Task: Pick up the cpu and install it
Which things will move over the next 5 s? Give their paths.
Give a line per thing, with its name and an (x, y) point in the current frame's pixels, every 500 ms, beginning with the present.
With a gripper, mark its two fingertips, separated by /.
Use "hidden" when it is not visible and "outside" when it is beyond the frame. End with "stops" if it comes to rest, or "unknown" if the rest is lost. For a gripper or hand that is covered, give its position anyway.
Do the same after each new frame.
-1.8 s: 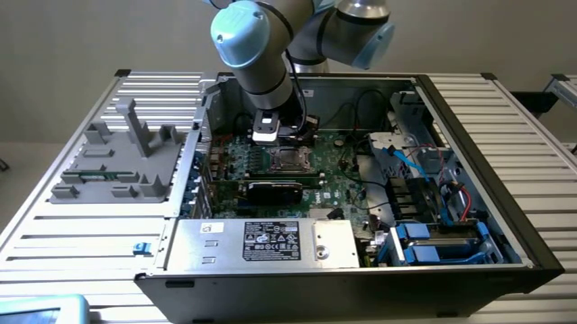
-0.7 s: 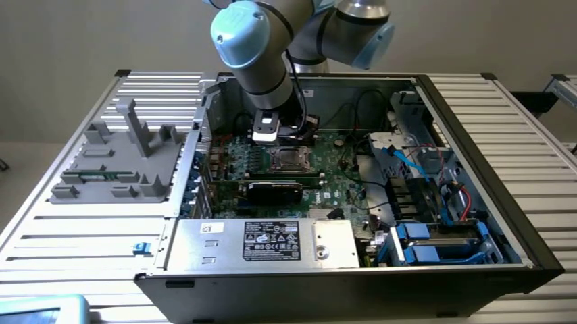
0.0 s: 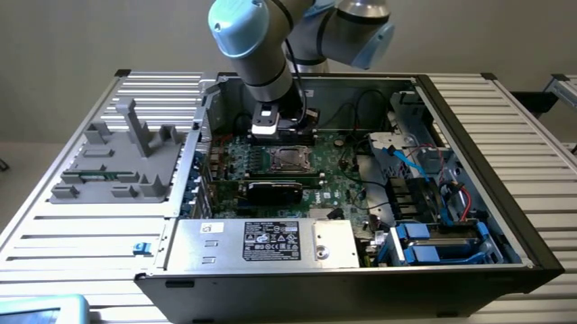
gripper: (297, 138)/(298, 138) (297, 133)/(297, 133) (295, 130)/(296, 130) (290, 131)/(290, 131) (285, 132)/(285, 132) (283, 131)/(284, 131) (282, 128)/(283, 128) (281, 127)/(281, 127) (276, 127)/(277, 127) stops

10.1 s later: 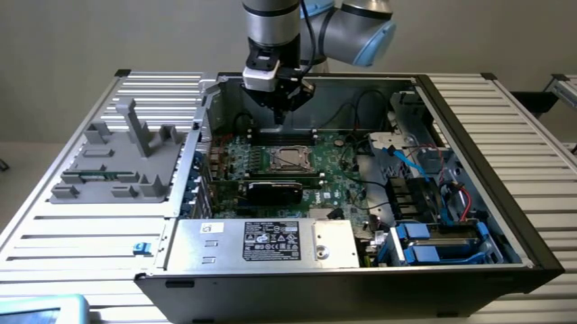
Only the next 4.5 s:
gripper: (279, 122)/(280, 122) (279, 125)/(280, 125) (279, 127)/(280, 127) (279, 129)/(280, 129) (278, 133)/(279, 133) (278, 136)/(278, 136) (276, 140)/(276, 140) (274, 141)/(275, 141) (273, 143)/(274, 143) (274, 147)/(275, 148)

